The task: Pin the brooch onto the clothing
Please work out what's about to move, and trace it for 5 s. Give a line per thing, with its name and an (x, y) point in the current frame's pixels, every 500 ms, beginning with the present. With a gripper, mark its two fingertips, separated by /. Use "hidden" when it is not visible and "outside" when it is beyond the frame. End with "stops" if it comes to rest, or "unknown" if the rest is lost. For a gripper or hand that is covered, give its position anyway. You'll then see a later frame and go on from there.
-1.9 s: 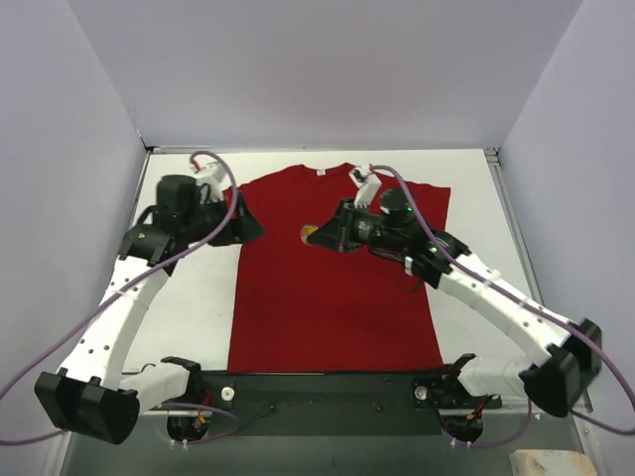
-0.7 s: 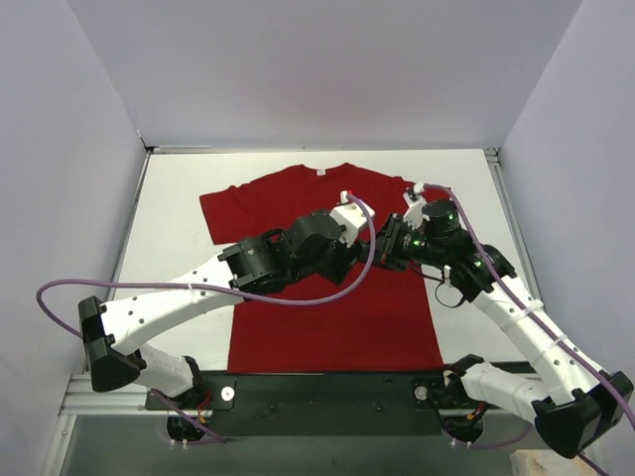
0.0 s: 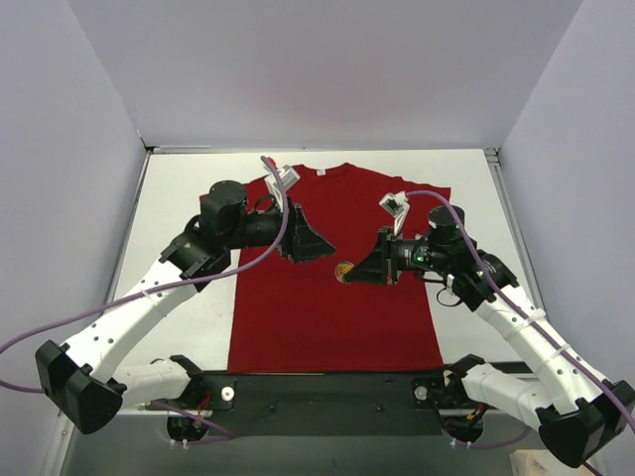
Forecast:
round brooch: (344, 272) (346, 268) (351, 263) (348, 269) (341, 280) (338, 285) (337, 283) (336, 275) (335, 270) hidden hidden
robot's left gripper: (327, 241)/(336, 249) (343, 262)/(345, 266) (351, 260)/(351, 260) (346, 259)/(346, 259) (340, 274)/(340, 274) (336, 281)/(336, 281) (336, 279)/(336, 279) (314, 230)/(333, 248) (301, 237)/(329, 260) (312, 254)/(332, 276) (323, 259)/(337, 278)
robot's right gripper: (346, 275)/(347, 274) (346, 272)/(347, 270) (351, 270)/(366, 250) (374, 272)/(391, 238) (343, 273)/(351, 256) (338, 276)/(343, 266) (338, 279)/(339, 277) (342, 267)/(344, 266) (339, 269)/(341, 270) (338, 257)/(338, 259) (336, 254)/(336, 256)

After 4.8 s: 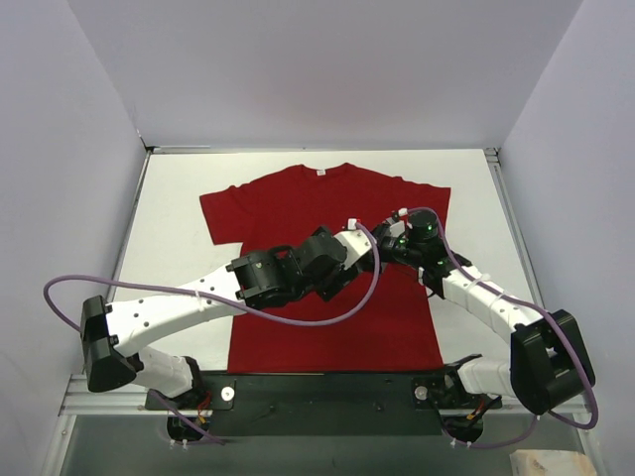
round brooch: hidden hidden hidden hidden hidden hidden (314, 244) (324, 249) (326, 264) (324, 272) (325, 280)
robot's left gripper: (320, 255)/(337, 277) (324, 258)/(335, 272) (328, 263)/(328, 263) (327, 259)/(336, 270) (334, 265)/(334, 265) (330, 258)/(330, 258) (313, 249)/(313, 249) (325, 255)/(325, 255) (325, 269)/(325, 269) (323, 277)/(323, 277) (325, 286)/(325, 286)
robot's right gripper: (336, 254)/(337, 256) (337, 255)/(337, 258) (339, 256)/(339, 259) (338, 259)/(339, 262) (339, 259)/(340, 262) (338, 245)/(342, 267) (353, 234)/(363, 242) (333, 262)/(342, 256) (328, 252)/(334, 249) (325, 266)/(329, 261) (322, 271)/(324, 269)

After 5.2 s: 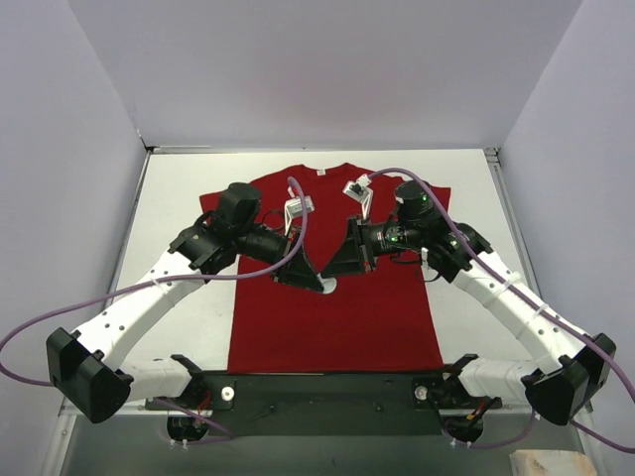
round brooch: (325, 283) (338, 263) (357, 233) (359, 218) (356, 217) (347, 216) (337, 215) (327, 254) (325, 263) (330, 254) (335, 239)
robot's left gripper: (324, 288)/(324, 288) (314, 248)/(319, 257) (340, 240)/(345, 246) (358, 235)/(361, 238) (356, 222)/(357, 223) (356, 216)/(356, 216) (333, 214)/(333, 214) (319, 259)/(319, 259) (317, 263)/(317, 263) (306, 241)/(308, 248) (313, 233)/(311, 239)
robot's right gripper: (322, 273)/(322, 272) (338, 253)/(339, 252) (366, 218)/(367, 218) (365, 209)/(366, 209) (370, 208)/(371, 208) (370, 207)/(371, 206) (362, 211)/(374, 204) (328, 268)/(331, 258) (328, 266)/(329, 264) (342, 257)/(343, 255) (337, 241)/(338, 240)

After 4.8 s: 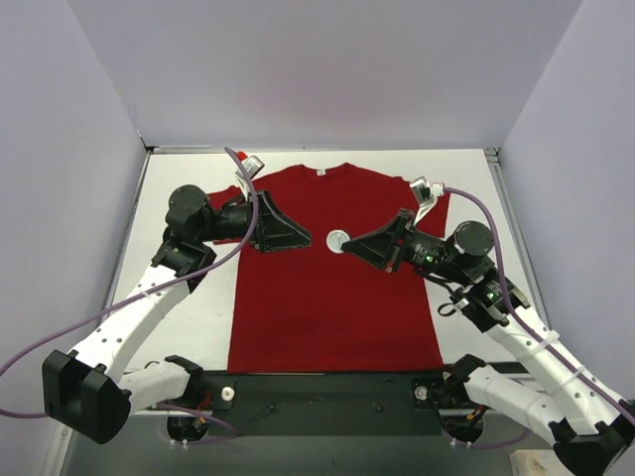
round brooch: (338, 241) (329, 237) (325, 237) (326, 237) (326, 237) (320, 229) (322, 225) (324, 225) (325, 225) (327, 227) (330, 229)
robot's left gripper: (311, 236)/(310, 241) (320, 235)/(320, 240) (324, 234)/(324, 234) (323, 233)/(324, 235) (322, 233)/(322, 233) (311, 225)/(311, 225) (319, 222)/(319, 222) (320, 223)/(320, 223) (319, 222)/(319, 222) (324, 223)/(324, 223) (326, 227)/(326, 227)
robot's right gripper: (343, 244)/(344, 243) (332, 238)/(333, 238) (330, 239)/(331, 238) (331, 239)/(332, 238) (332, 240)/(333, 239) (331, 238)/(343, 226) (327, 229)/(333, 223) (327, 227)/(329, 226) (326, 228)/(327, 227) (329, 229)/(330, 228) (328, 233)/(332, 230)

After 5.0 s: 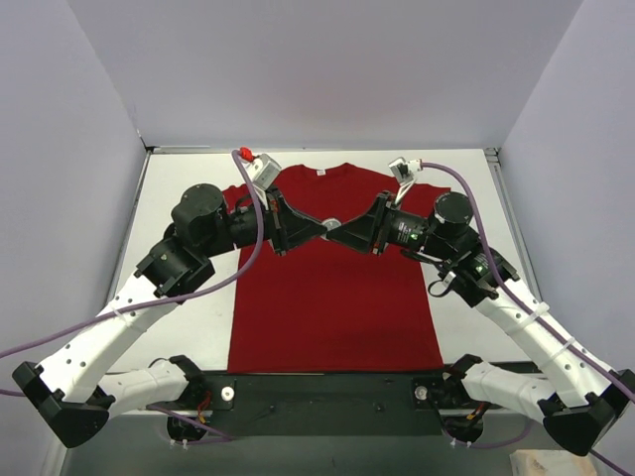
round brooch: (330, 229) (321, 232) (314, 231) hidden hidden hidden hidden hidden hidden hidden hidden
robot's left gripper: (327, 227)/(327, 227) (316, 230)/(316, 230) (310, 229)/(310, 229) (297, 214)/(297, 214) (287, 217)/(287, 217) (288, 215)/(288, 215) (290, 198)/(290, 198) (277, 208)/(277, 208) (277, 213)/(277, 213) (283, 219)/(283, 219) (298, 215)/(298, 215)
robot's right gripper: (328, 233)/(332, 230) (361, 251)/(375, 225) (345, 246)/(363, 228) (347, 235)/(368, 231) (354, 243)/(374, 249) (361, 254)/(382, 264) (368, 256)/(390, 269) (375, 258)/(398, 271) stops

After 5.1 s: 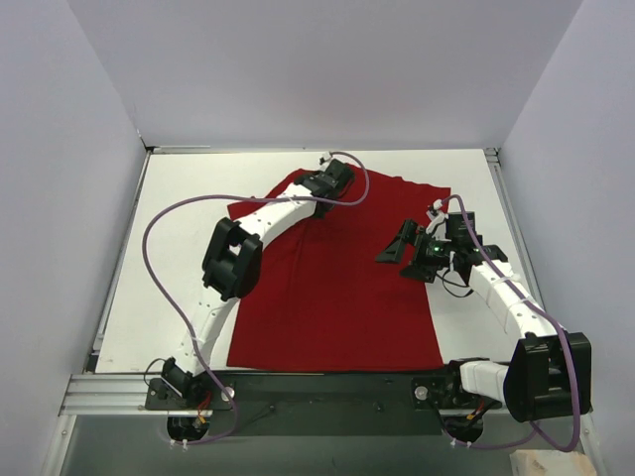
red T-shirt: (337, 267) (338, 267) (339, 267) (338, 267) (338, 267) (339, 268) (342, 269) (345, 271) (346, 276) (345, 279) (344, 281)
robot's left gripper: (302, 212)/(302, 212) (303, 213)/(303, 213) (300, 210)/(300, 210) (298, 207)/(298, 207) (298, 215)/(298, 215) (310, 215)/(310, 215) (312, 198)/(312, 198) (319, 206)/(319, 206) (322, 207)/(322, 207) (328, 208)/(328, 208) (332, 209)/(332, 209)
robot's right gripper: (377, 259)/(400, 272) (374, 259)/(397, 272) (357, 250)/(381, 262) (355, 247)/(379, 259) (359, 246)/(382, 258) (360, 246)/(383, 259) (360, 247)/(383, 259) (360, 246)/(383, 259) (355, 234)/(376, 246) (339, 219)/(355, 229) (334, 224)/(342, 229)

